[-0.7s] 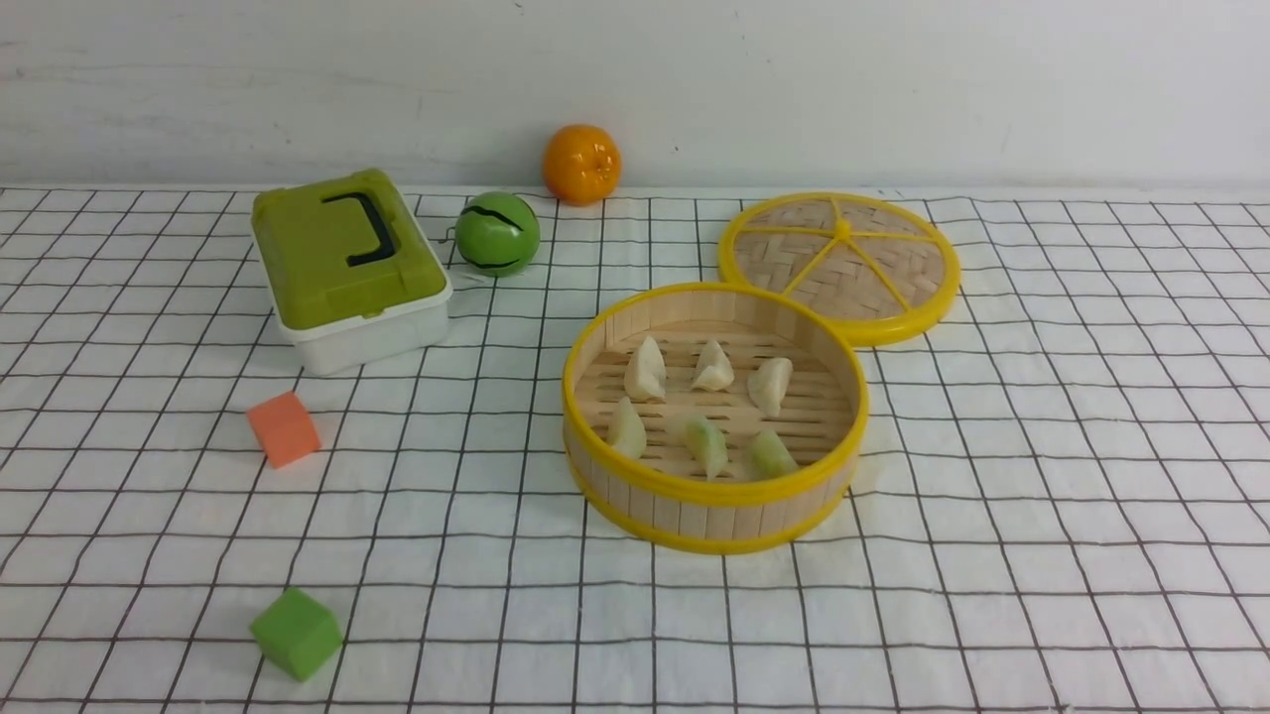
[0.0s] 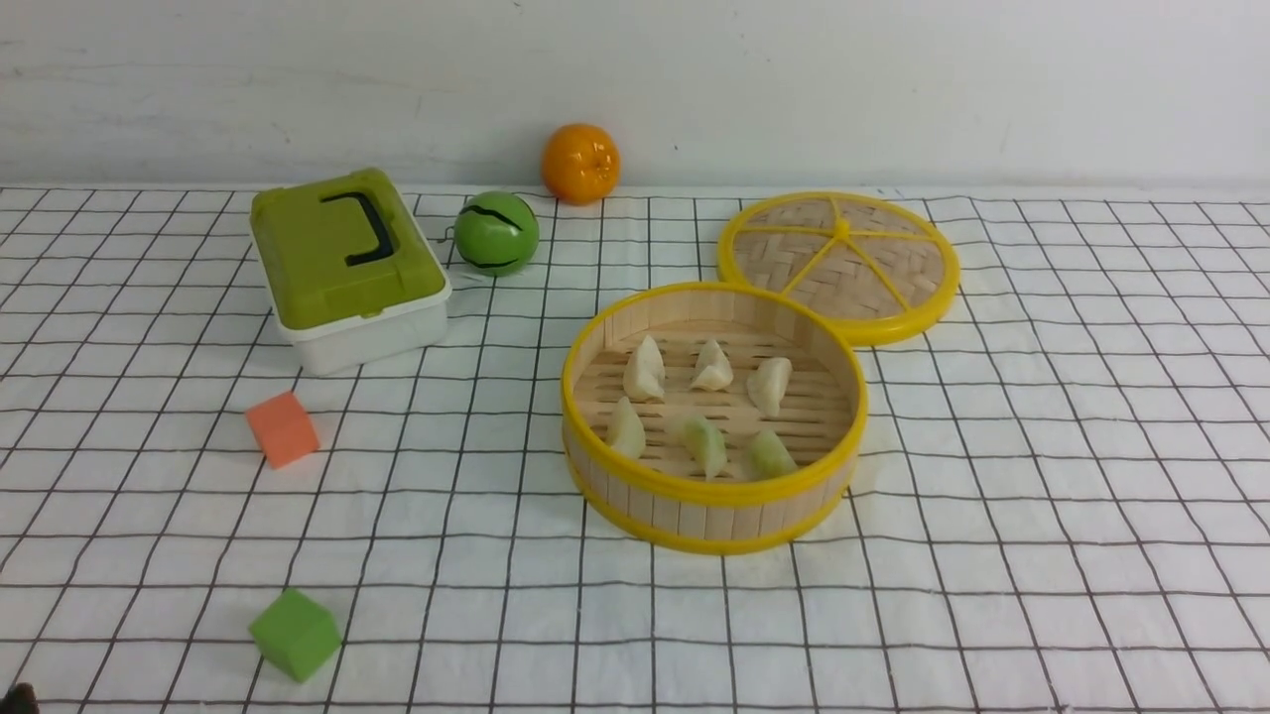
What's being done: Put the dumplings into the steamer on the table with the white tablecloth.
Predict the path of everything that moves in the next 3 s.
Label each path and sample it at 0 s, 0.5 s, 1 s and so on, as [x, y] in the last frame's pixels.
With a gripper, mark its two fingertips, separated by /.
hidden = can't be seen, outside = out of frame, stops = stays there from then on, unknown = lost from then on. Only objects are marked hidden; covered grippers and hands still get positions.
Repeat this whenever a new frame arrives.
robot's left gripper: outside/[17, 706] outside stops

